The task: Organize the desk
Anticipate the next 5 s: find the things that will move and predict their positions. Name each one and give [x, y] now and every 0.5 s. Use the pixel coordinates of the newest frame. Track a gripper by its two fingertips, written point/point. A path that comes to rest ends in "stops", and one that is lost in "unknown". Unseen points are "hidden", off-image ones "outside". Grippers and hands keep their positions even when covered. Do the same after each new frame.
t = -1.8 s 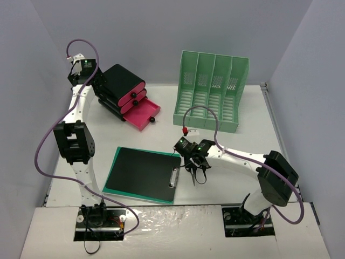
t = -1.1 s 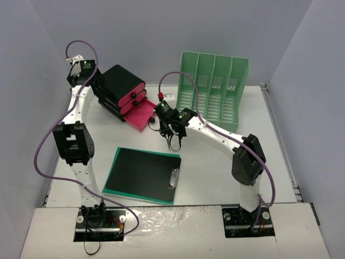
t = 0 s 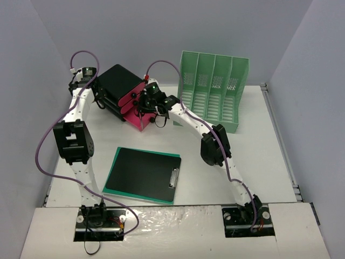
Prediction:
pink drawer with black knob: [141, 113] [141, 113] [141, 113] [141, 113] [141, 113] [141, 113] [141, 113] [141, 113] [138, 112] [134, 109] [131, 107]
right gripper: [138, 110]/[141, 112] [138, 108]/[141, 111] [140, 108]/[143, 112] [142, 111]/[146, 114] [139, 111]/[147, 116] [141, 113]/[150, 116] [151, 120]/[155, 120] [153, 128]/[157, 127] [148, 128]/[152, 128] [141, 124]/[145, 125] [137, 119]/[141, 120]

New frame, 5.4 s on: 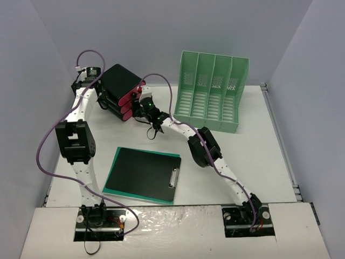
left gripper: [103, 86]/[97, 96] [103, 86]/[97, 96] [103, 86]/[97, 95] [104, 91]/[96, 99] [115, 117]/[99, 123] [123, 137]/[103, 145] [128, 150]/[108, 158] [130, 153]/[107, 162] [134, 157]/[106, 167] [137, 156]/[108, 166] [135, 144]/[108, 152]
right gripper: [134, 115]/[137, 115] [135, 116]/[139, 117] [143, 121]/[148, 121] [152, 128]/[159, 128] [162, 152]/[172, 153] [175, 167]/[185, 170] [175, 176]/[185, 180] [171, 182]/[178, 186] [168, 181]/[173, 185] [172, 179]/[174, 182] [173, 172]/[176, 175]

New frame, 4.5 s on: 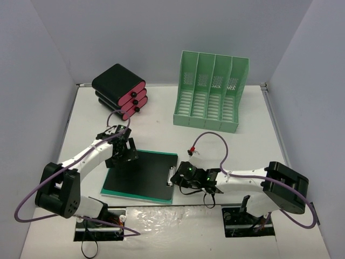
black clipboard: [142, 174] [144, 170] [148, 165] [159, 151] [167, 125] [172, 101] [185, 89] [195, 84] [194, 80] [191, 75] [188, 81]
left gripper: [137, 157]/[108, 167] [135, 145]/[108, 152] [133, 140]/[107, 147] stops
right gripper: [171, 179]/[174, 182] [173, 172]/[175, 175] [176, 166]/[178, 169] [174, 141]/[176, 146] [177, 116]/[178, 120] [181, 90]/[182, 95] [191, 72]/[193, 77] [201, 61]/[203, 64] [197, 55]/[201, 56] [193, 52]/[196, 53] [188, 58]/[192, 59]

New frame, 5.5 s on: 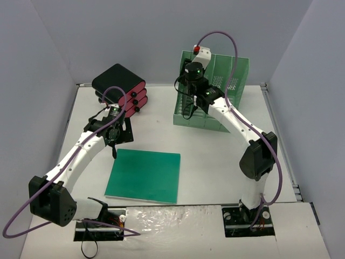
teal green folder: [144, 176] [144, 176] [144, 176] [144, 176] [144, 176] [142, 176] [142, 176] [142, 176] [141, 176] [139, 175] [137, 173]
left gripper: [133, 140]/[107, 146] [131, 142]/[106, 148] [130, 148]/[104, 154] [129, 159]/[100, 166] [129, 162]/[99, 171] [130, 162]/[99, 171] [130, 162]/[100, 171] [131, 162]/[100, 171] [131, 162]/[100, 171] [131, 162]/[100, 170] [131, 158]/[100, 165]
right gripper: [185, 61]/[196, 63] [183, 64]/[210, 68] [193, 81]/[227, 90] [176, 152]/[198, 157] [173, 181]/[188, 184] [164, 191]/[178, 197] [162, 195]/[177, 202] [163, 195]/[177, 202] [160, 195]/[175, 202] [158, 196]/[169, 202] [160, 196]/[164, 199]

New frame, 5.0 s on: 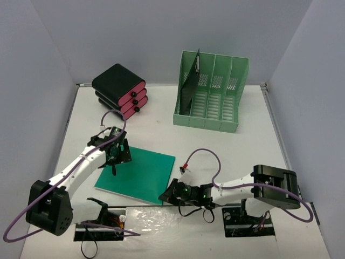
teal green folder: [136, 174] [147, 154] [154, 146] [155, 141] [155, 139] [154, 138] [156, 132] [157, 143] stops
left gripper: [130, 160]/[100, 167] [133, 131]/[102, 132] [145, 140]/[117, 131] [157, 154]/[129, 136] [164, 161]/[142, 139] [167, 155]/[151, 141] [164, 151]/[159, 147] [162, 150]/[159, 147] [153, 140]/[148, 136] [142, 124]/[135, 121] [136, 123]/[123, 118]
right gripper: [160, 198]/[164, 201] [170, 167]/[173, 170] [176, 153]/[179, 157] [176, 146]/[179, 149] [176, 143]/[179, 146] [175, 143]/[178, 146] [176, 142]/[179, 145] [177, 141]/[183, 146] [179, 145]/[187, 151] [184, 165]/[190, 170] [177, 162]/[184, 169]

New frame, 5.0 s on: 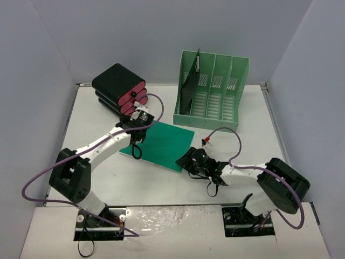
teal green folder: [157, 144] [156, 144] [156, 144] [156, 144] [155, 144] [153, 143] [162, 139] [171, 136] [170, 133] [166, 129] [162, 128]
left gripper: [136, 124]/[122, 118] [139, 138]/[123, 137] [139, 140]/[121, 141] [137, 139]/[117, 142] [136, 139]/[116, 142] [135, 137]/[115, 141] [143, 124]/[120, 122] [153, 131]/[127, 123] [160, 151]/[136, 134] [167, 162]/[144, 139] [176, 161]/[155, 138]
right gripper: [176, 162]/[183, 168] [175, 162]/[183, 168] [175, 162]/[183, 168] [175, 162]/[182, 168] [172, 161]/[180, 167] [167, 160]/[173, 166] [174, 152]/[179, 158] [179, 147]/[184, 152] [177, 142]/[182, 147] [174, 138]/[179, 143] [173, 136]/[178, 141]

